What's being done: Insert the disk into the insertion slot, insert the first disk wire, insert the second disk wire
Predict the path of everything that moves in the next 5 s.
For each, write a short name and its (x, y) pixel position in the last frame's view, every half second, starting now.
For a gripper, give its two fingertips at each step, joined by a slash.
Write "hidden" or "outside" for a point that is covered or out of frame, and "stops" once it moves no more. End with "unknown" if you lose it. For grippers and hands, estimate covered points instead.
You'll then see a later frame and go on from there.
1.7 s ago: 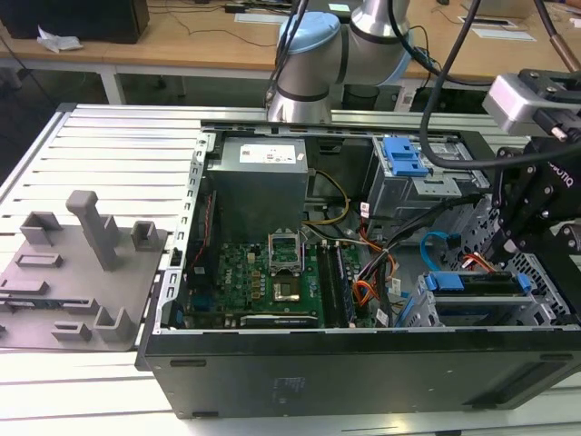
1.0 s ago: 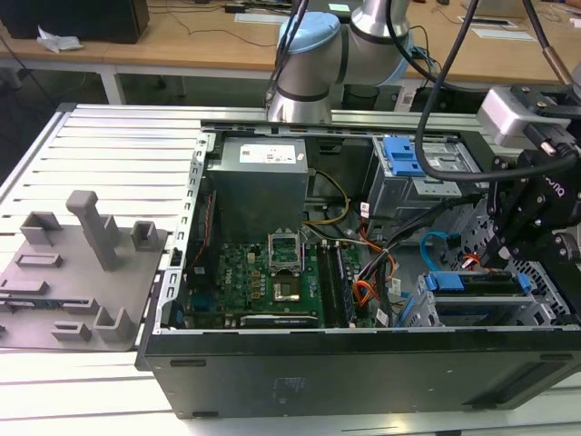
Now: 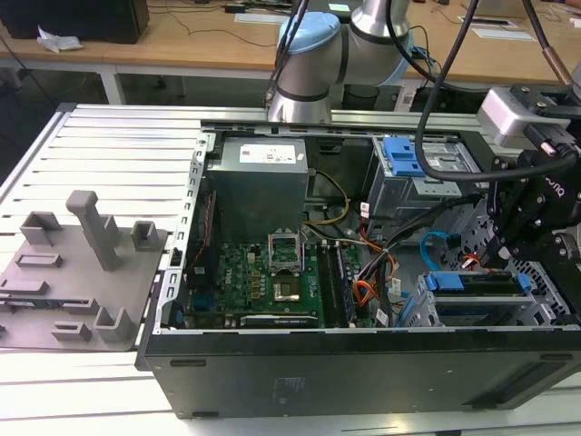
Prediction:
gripper: (491, 256)/(492, 257) (488, 252)/(494, 262) (488, 248)/(497, 264) (494, 240)/(503, 256) (495, 238)/(505, 254) (495, 239)/(504, 254) (490, 234)/(499, 249) (482, 229)/(491, 244) (474, 228)/(482, 242) (466, 226)/(474, 240) (455, 228)/(462, 242)

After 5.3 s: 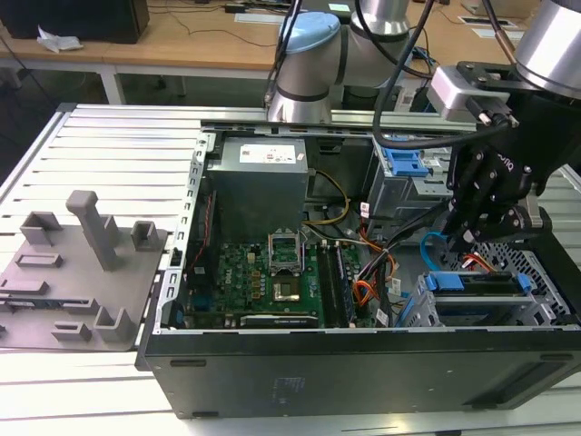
blue SATA data cable: (438, 247) (437, 248) (437, 249) (437, 248) (438, 248) (440, 249) (442, 250) (443, 252) stops
gripper: (453, 230)/(460, 244) (453, 230)/(460, 244) (455, 235)/(457, 239) (455, 235)/(457, 239) (464, 235)/(466, 239) (466, 237)/(469, 241) (470, 243)/(472, 247) (472, 247)/(474, 251) (478, 250)/(480, 254) (483, 255)/(486, 259) (484, 255)/(486, 260)

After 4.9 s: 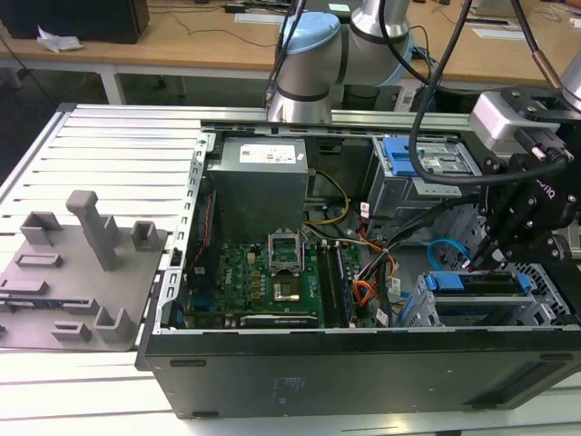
blue SATA data cable: (448, 253) (448, 254) (444, 255) (441, 255) (436, 256) (434, 257) (433, 257) (435, 257) (442, 256) (447, 255) (450, 255)
gripper: (484, 255)/(486, 260) (481, 252)/(486, 263) (475, 251)/(481, 261) (466, 250)/(471, 260) (451, 251)/(457, 261) (447, 252)/(452, 262) (448, 255)/(451, 259) (450, 256)/(452, 261) (463, 257)/(466, 262) (475, 258)/(478, 263) (478, 260)/(480, 265)

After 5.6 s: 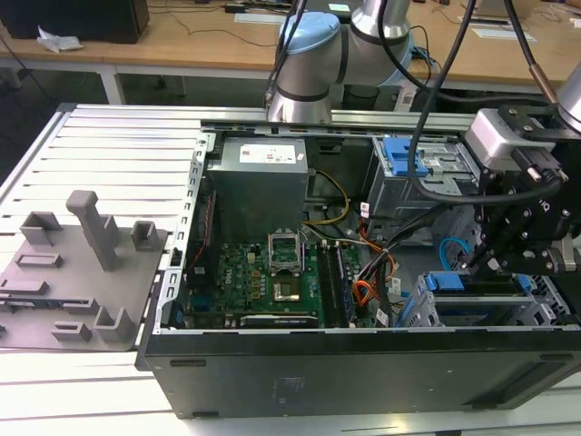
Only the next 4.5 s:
gripper: (479, 261)/(482, 266) (480, 263)/(482, 267) (481, 264)/(483, 268) (480, 265)/(483, 270) (480, 265)/(482, 270) (477, 262)/(484, 274) (482, 254)/(491, 269) (492, 248)/(496, 254) (497, 246)/(497, 246) (493, 246)/(493, 246)

